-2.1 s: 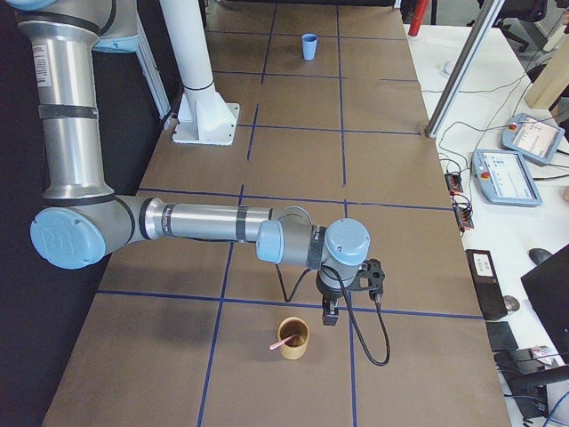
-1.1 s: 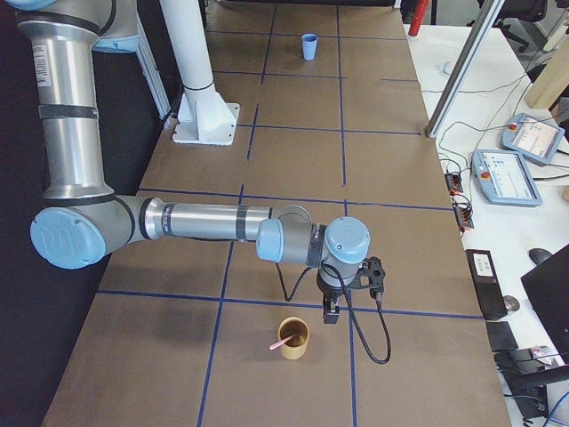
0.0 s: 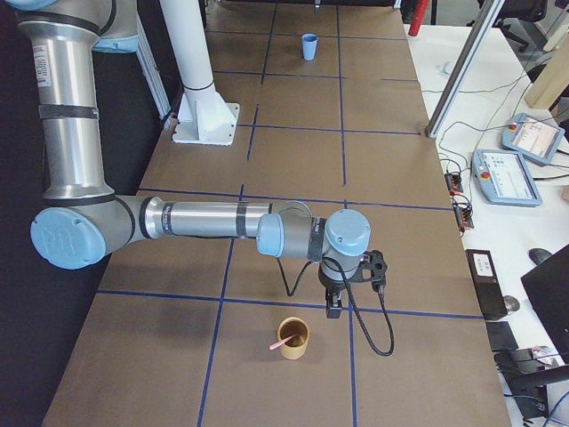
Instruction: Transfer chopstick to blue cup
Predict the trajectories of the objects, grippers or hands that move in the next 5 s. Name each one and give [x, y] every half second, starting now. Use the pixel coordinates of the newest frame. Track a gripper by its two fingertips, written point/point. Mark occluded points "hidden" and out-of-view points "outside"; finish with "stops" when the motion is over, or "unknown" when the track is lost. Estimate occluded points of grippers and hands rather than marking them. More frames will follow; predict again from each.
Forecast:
blue cup: [309, 47] [309, 47] [309, 47] [309, 47] [309, 47] [309, 48] [309, 52] [309, 57] [309, 65] [309, 85] [309, 105]
robot's left gripper: [315, 6]/[315, 12] [307, 21]/[309, 27] [307, 28]/[308, 35] [307, 31]/[308, 38] [307, 35]/[307, 42] [307, 39]/[307, 42] [308, 40]/[308, 40] [313, 35]/[313, 35] [302, 65]/[302, 66] [305, 99]/[305, 100] [303, 106]/[304, 107]

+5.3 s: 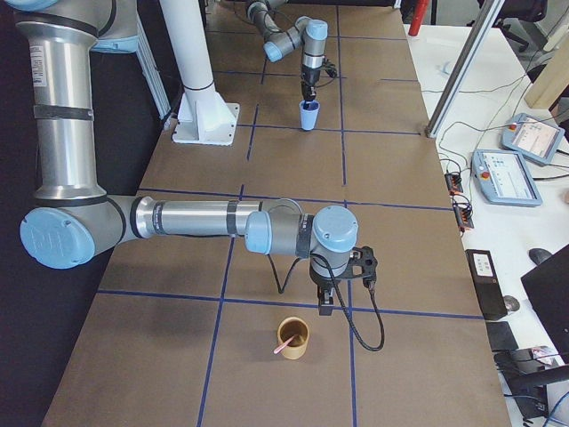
robot's left gripper: [303, 108]/[304, 109] [303, 107]/[304, 110] [306, 94]/[312, 103] [311, 66]/[318, 71] [317, 47]/[324, 50] [318, 44]/[325, 48] stops
robot's right gripper: [322, 275]/[323, 308] [322, 275]/[323, 308] [324, 273]/[325, 306] [323, 267]/[325, 300] [308, 276]/[314, 309] [297, 298]/[306, 332] [286, 314]/[295, 349] [278, 322]/[286, 355] [273, 328]/[279, 357] [273, 336]/[277, 353] [274, 339]/[276, 351]

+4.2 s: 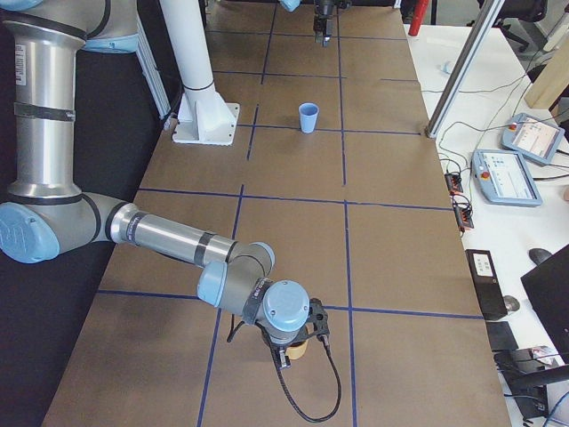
pink chopstick: hidden hidden hidden hidden [293, 329] [297, 317] [303, 297] [309, 272] [319, 209] [328, 145] [330, 100]
robot's left gripper: [316, 45]/[323, 48] [315, 43]/[321, 47] [314, 43]/[321, 47] [314, 43]/[321, 47] [314, 43]/[321, 47] [314, 43]/[321, 46] [313, 40]/[320, 43] [318, 35]/[324, 38] [322, 25]/[325, 30] [321, 10]/[321, 16] [324, 3]/[322, 10]
robot's right gripper: [272, 330]/[278, 357] [273, 337]/[276, 352] [273, 340]/[276, 351] [275, 343]/[275, 347] [278, 336]/[279, 339] [259, 311]/[259, 315] [224, 308]/[224, 313] [292, 257]/[292, 261] [350, 171]/[351, 174] [339, 110]/[339, 112] [314, 81]/[314, 82]

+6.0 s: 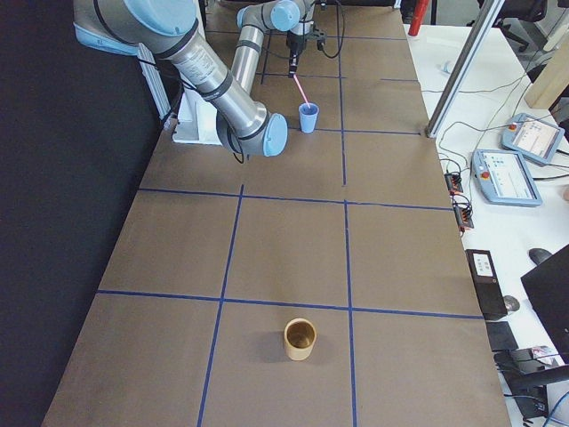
pink chopstick: [301, 92] [300, 98] [299, 104] [299, 109] stops
robot's left gripper: [323, 3]/[322, 10] [323, 3]/[322, 10] [324, 3]/[322, 10] [323, 3]/[322, 10] [321, 4]/[319, 11] outside/[317, 6] outside stops
robot's right gripper: [291, 77]/[291, 78] [289, 82]/[289, 83] [292, 80]/[292, 89] [301, 89]/[301, 105] [314, 126]/[316, 142] [324, 170]/[330, 190] [332, 217]/[338, 244] [326, 253]/[329, 282] [322, 279]/[323, 312] [314, 287]/[312, 321] [312, 286]/[309, 320]

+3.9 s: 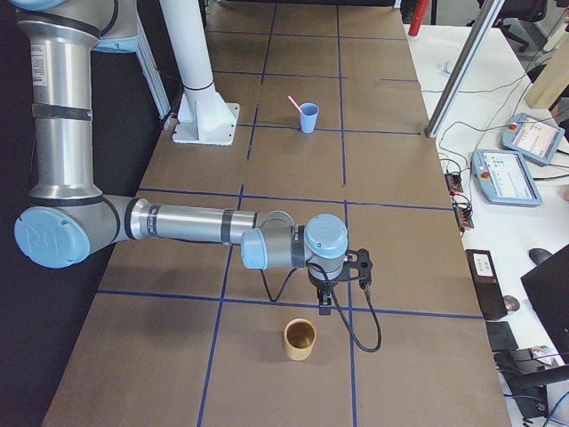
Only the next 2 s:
robot's right gripper: [324, 275]/[325, 307] [315, 286]/[314, 320] stops

